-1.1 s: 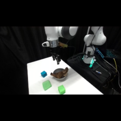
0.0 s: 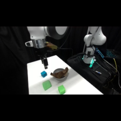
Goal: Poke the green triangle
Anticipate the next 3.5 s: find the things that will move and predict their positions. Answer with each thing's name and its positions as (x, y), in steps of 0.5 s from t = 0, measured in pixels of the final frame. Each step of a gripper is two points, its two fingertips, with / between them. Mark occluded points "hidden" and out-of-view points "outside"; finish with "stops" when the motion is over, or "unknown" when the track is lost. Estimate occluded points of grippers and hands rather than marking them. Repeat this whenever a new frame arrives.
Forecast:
black robot gripper: (46, 68)/(43, 63) (45, 73)/(42, 69) (44, 78)/(42, 75) (45, 83)/(44, 82) (45, 84)/(44, 83) (45, 83)/(44, 82) (46, 77)/(46, 76) (47, 71)/(47, 71)

